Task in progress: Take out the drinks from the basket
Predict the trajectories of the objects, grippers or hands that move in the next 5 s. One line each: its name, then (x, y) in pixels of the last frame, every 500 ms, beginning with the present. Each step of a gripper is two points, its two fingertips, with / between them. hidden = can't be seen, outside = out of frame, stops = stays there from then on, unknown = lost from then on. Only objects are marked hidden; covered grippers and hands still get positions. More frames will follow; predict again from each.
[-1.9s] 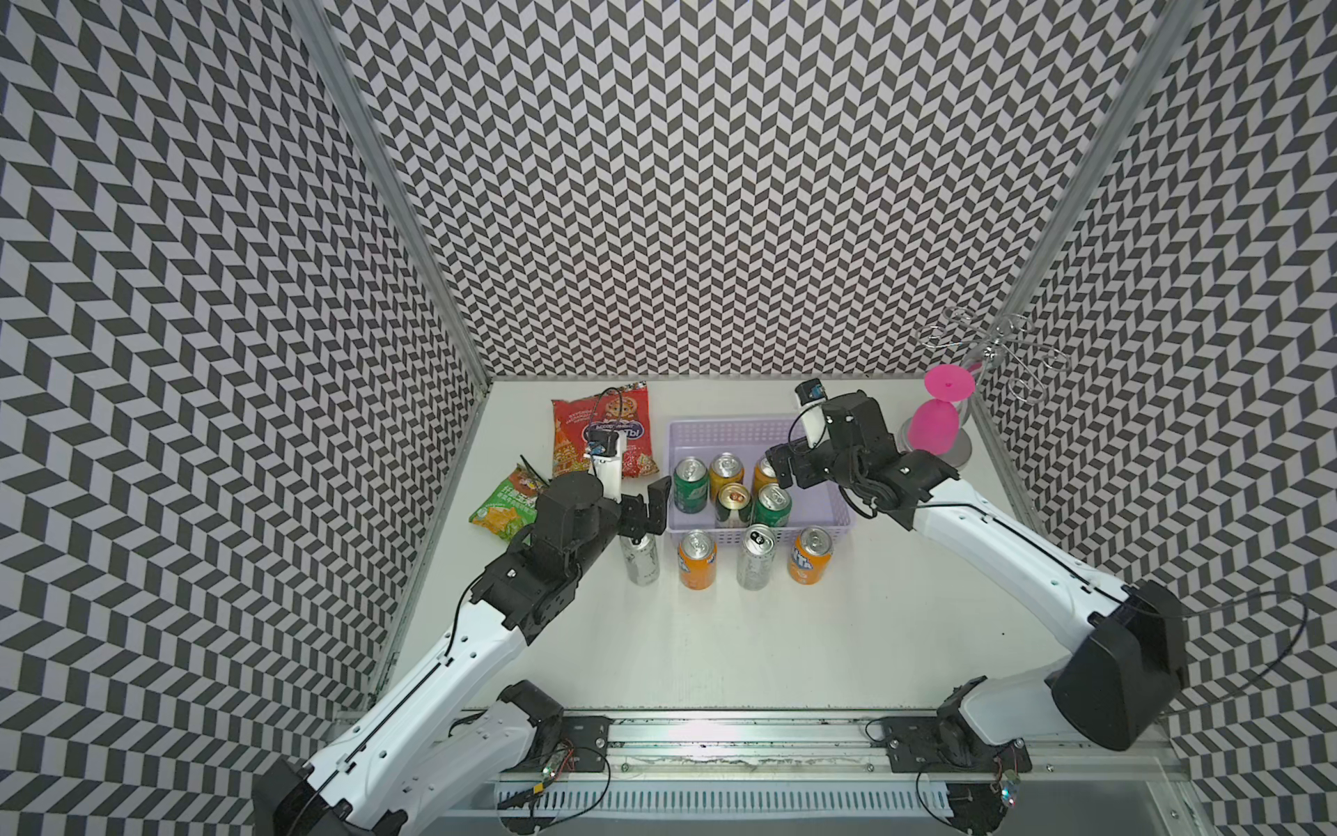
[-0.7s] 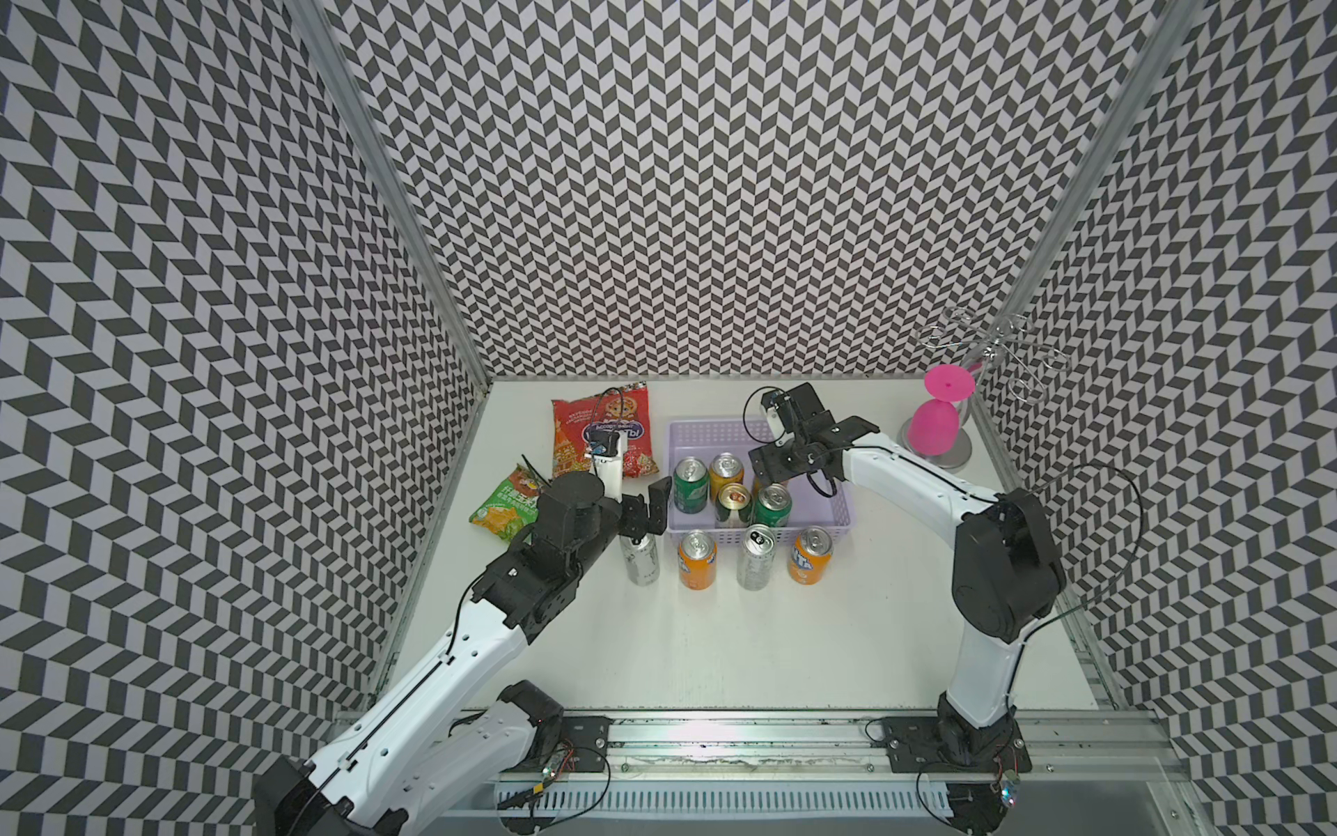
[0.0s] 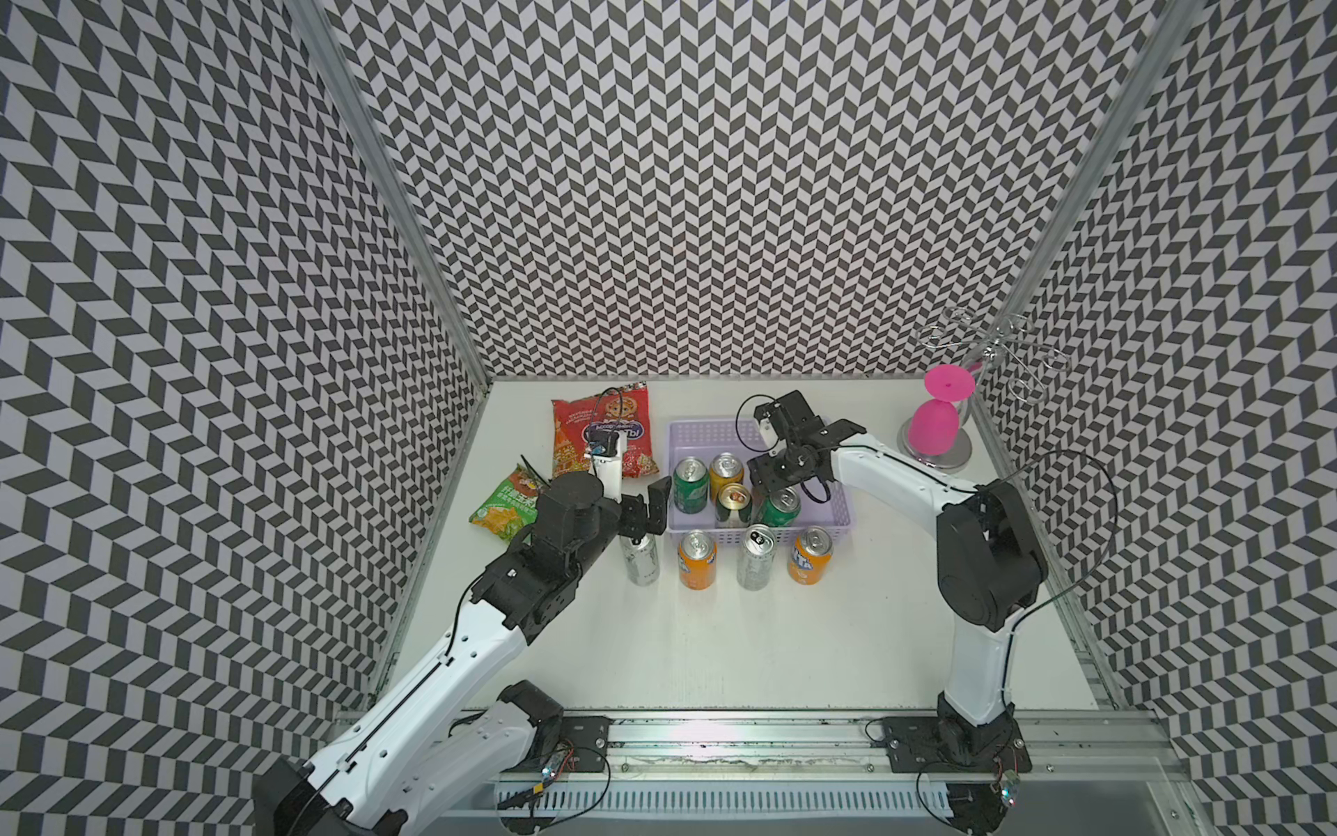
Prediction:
orange drink can: (767, 477) (769, 474) (796, 462) (838, 483) (863, 511) (867, 532) (867, 543) (862, 560) stops
robot's right gripper: (754, 479)/(787, 467) (756, 474)/(787, 463) (786, 449)/(819, 439) (835, 458)/(873, 452) (859, 498)/(899, 495) (861, 512)/(901, 512) (862, 526)/(901, 528) (856, 543)/(894, 546) (850, 544)/(887, 547) (846, 542)/(886, 544) (838, 516)/(891, 516)

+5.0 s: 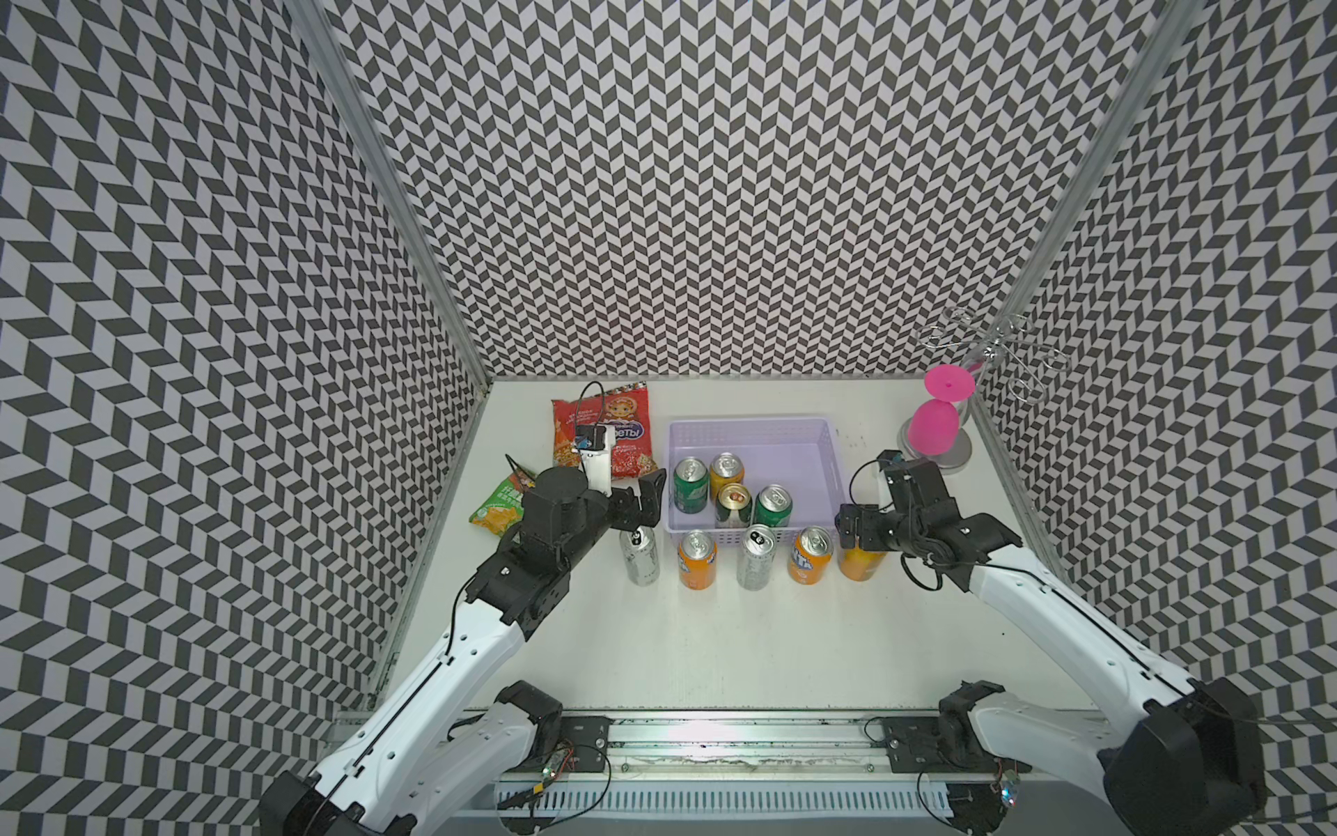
robot's left gripper: (609, 464)/(663, 472) (628, 448)/(682, 459) (663, 466)/(710, 484) (675, 473)/(714, 492) (680, 473)/(713, 490) (680, 473)/(709, 488) (674, 455)/(707, 470) (671, 451)/(707, 469) (676, 499)/(714, 522) (653, 558)/(691, 579) (646, 597)/(686, 613)
robot's right gripper: (837, 520)/(891, 521) (855, 455)/(912, 453) (869, 442)/(925, 442) stops

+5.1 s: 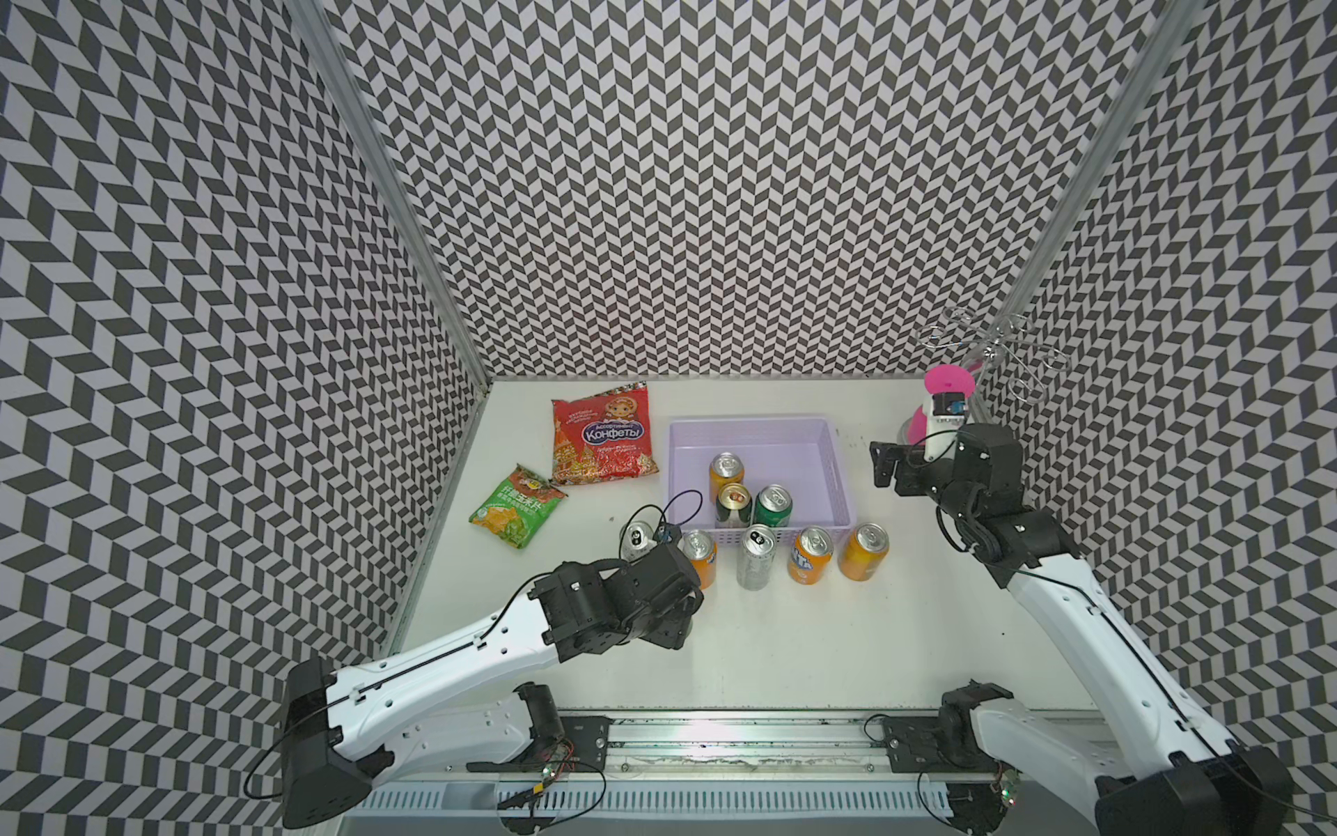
robot's left gripper: (647, 600)/(687, 614) (643, 608)/(683, 620) (645, 610)/(684, 622) (643, 604)/(689, 617) (662, 563)/(714, 582) (682, 487)/(736, 509) (692, 439)/(740, 461) (704, 437)/(746, 457) (710, 455)/(749, 473) (718, 464)/(749, 479) (715, 465)/(745, 479)

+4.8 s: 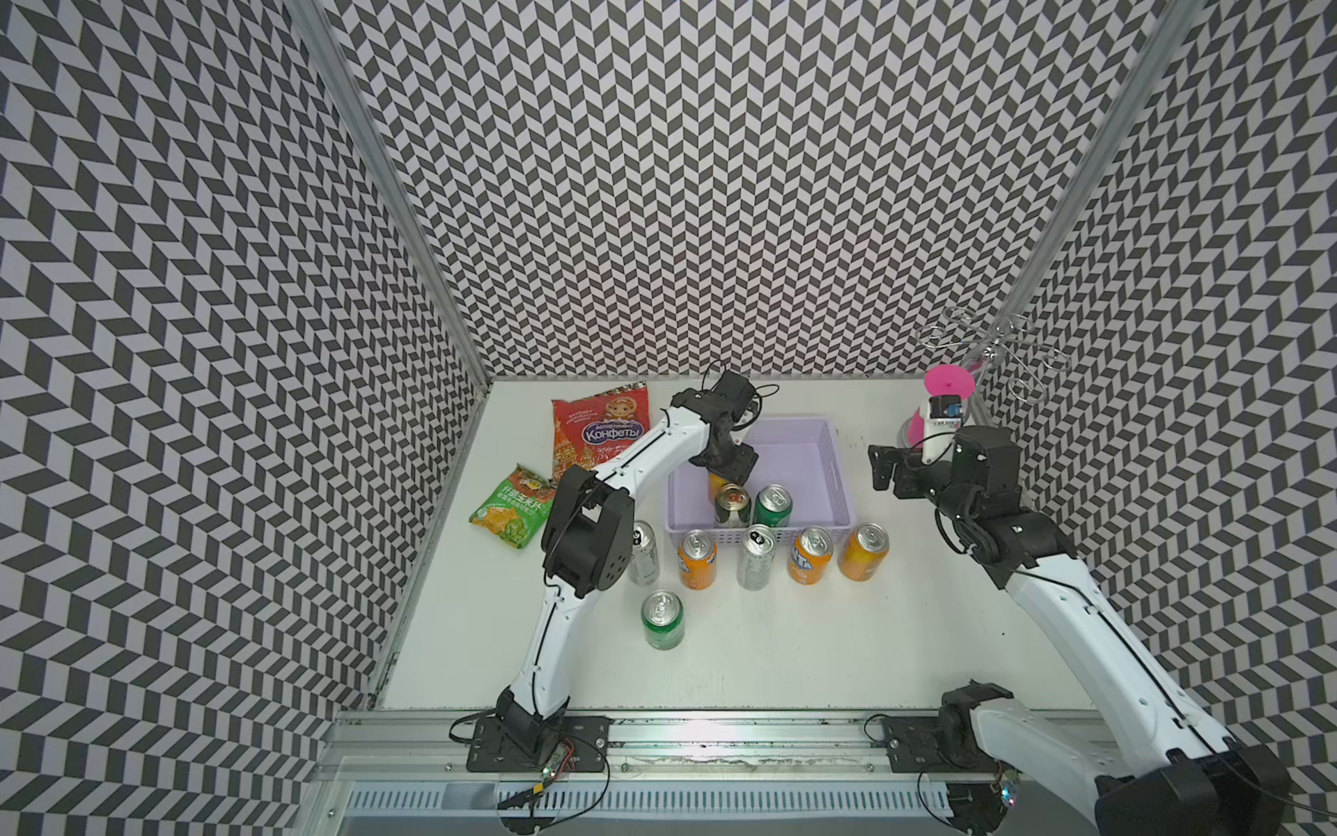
orange drink can: (723, 479) (714, 483) (705, 474) (700, 471) (698, 465) (705, 513) hidden hidden (712, 629) stops
robot's left gripper: (719, 465)/(748, 479) (709, 465)/(739, 479) (700, 450)/(731, 466) (695, 443)/(727, 460) (690, 435)/(724, 453) (706, 480)/(741, 506) (698, 531)/(733, 559) (716, 575)/(749, 605) (708, 596)/(740, 624) (713, 596)/(745, 623) (717, 602)/(748, 629)

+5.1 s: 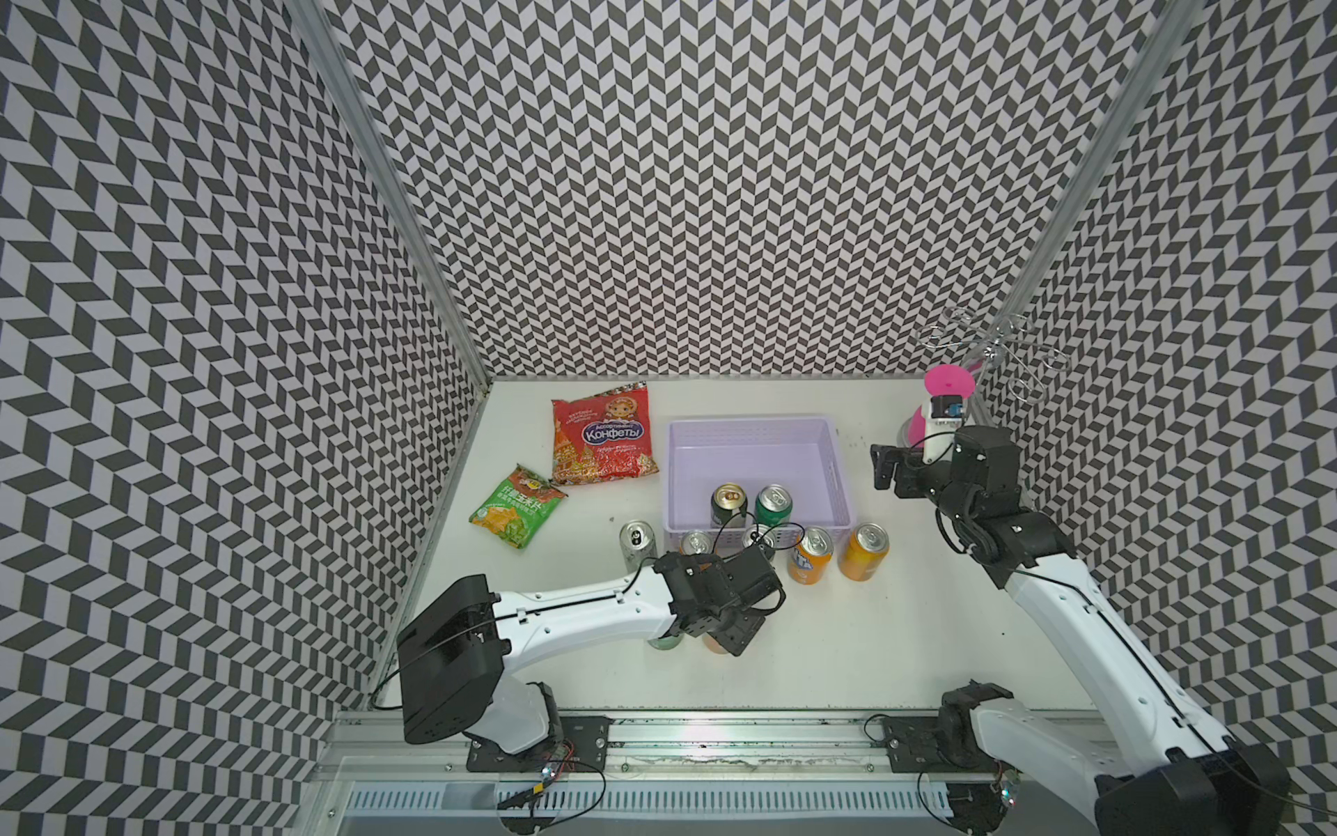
robot's left gripper: (717, 601)/(749, 629) (715, 597)/(749, 626) (714, 587)/(754, 621) (707, 554)/(752, 590) (655, 492)/(707, 519) (623, 483)/(679, 500) stops
robot's right gripper: (873, 448)/(931, 447) (873, 448)/(930, 447) (871, 449)/(928, 448) (861, 452)/(915, 447) (830, 466)/(878, 456) (763, 475)/(808, 457) (756, 506)/(799, 484) (759, 519)/(795, 499) (760, 516)/(788, 501) (766, 504)/(796, 488) (778, 485)/(812, 467)

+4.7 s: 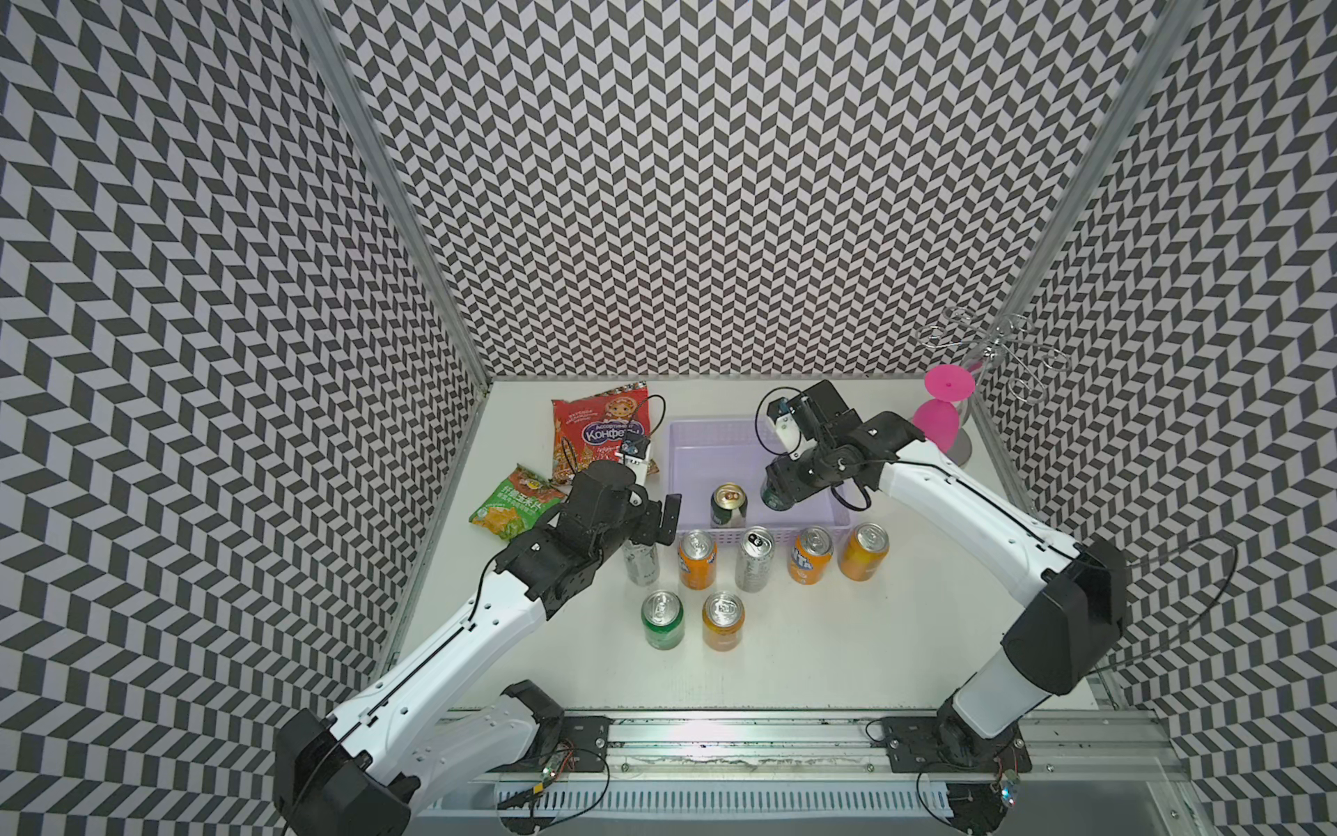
green drink can: (779, 491) (791, 520) (802, 550) (799, 573) (797, 597) (794, 621) stops
robot's right gripper: (771, 486)/(803, 470) (781, 503)/(815, 483) (802, 551)/(835, 528) (804, 602)/(838, 579) (795, 617)/(828, 596) (786, 626)/(819, 604) (783, 624)/(815, 603) (784, 627)/(816, 605) (778, 626)/(815, 600) (750, 589)/(795, 556) (740, 529)/(786, 495)

